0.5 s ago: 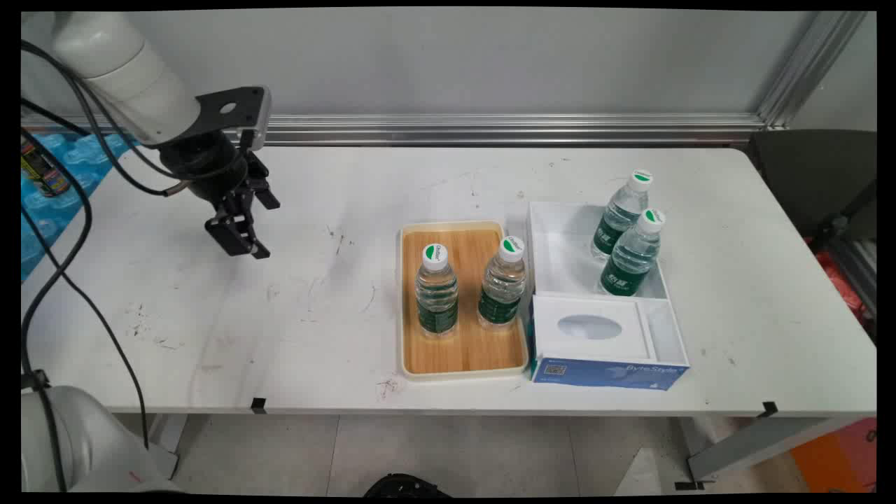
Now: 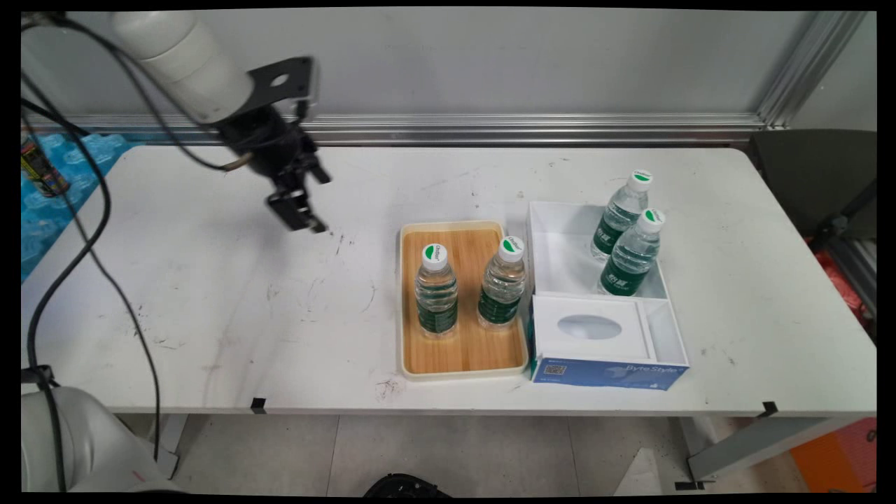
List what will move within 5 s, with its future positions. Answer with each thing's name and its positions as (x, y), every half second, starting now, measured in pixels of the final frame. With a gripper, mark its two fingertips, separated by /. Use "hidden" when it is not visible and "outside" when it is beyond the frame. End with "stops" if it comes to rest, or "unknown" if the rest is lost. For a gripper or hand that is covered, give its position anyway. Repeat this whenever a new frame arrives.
water bottle with green label: (630, 259) (630, 259) (630, 259) (630, 259) (630, 259) (630, 259) (633, 261) (633, 255) (626, 236) (594, 207) (534, 182)
black robot gripper: (322, 230)/(328, 179) (422, 222)/(421, 171) (522, 215)/(515, 163) (618, 211)/(604, 158) (647, 244)/(629, 192) (662, 264)/(644, 214) (661, 271)/(648, 233) (657, 261)/(649, 235) (653, 241)/(644, 215) (618, 211)/(610, 186) (553, 188)/(548, 162)

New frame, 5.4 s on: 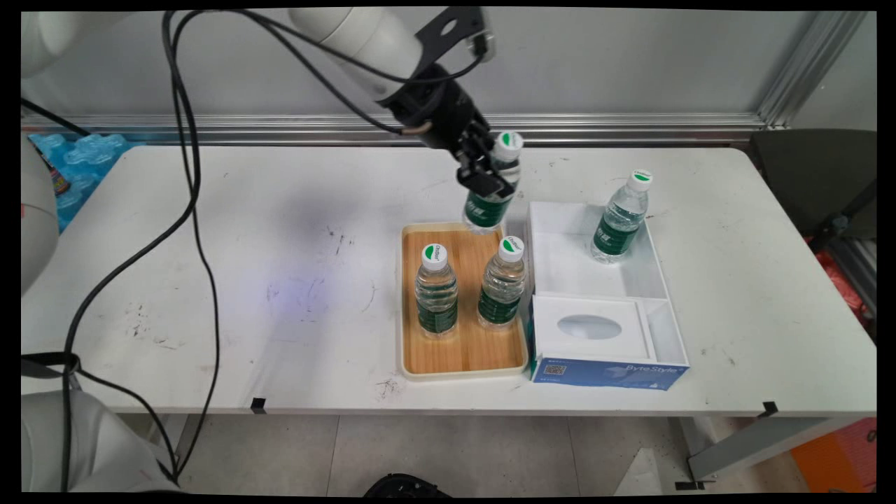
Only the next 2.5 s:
water bottle with green label: (491, 185) (488, 196) (485, 206) (490, 212) stops
black robot gripper: (508, 192)/(505, 165) (504, 202)/(501, 176) (500, 212)/(498, 187) (506, 215)/(503, 190) (507, 221)/(503, 191) (507, 224)/(503, 192)

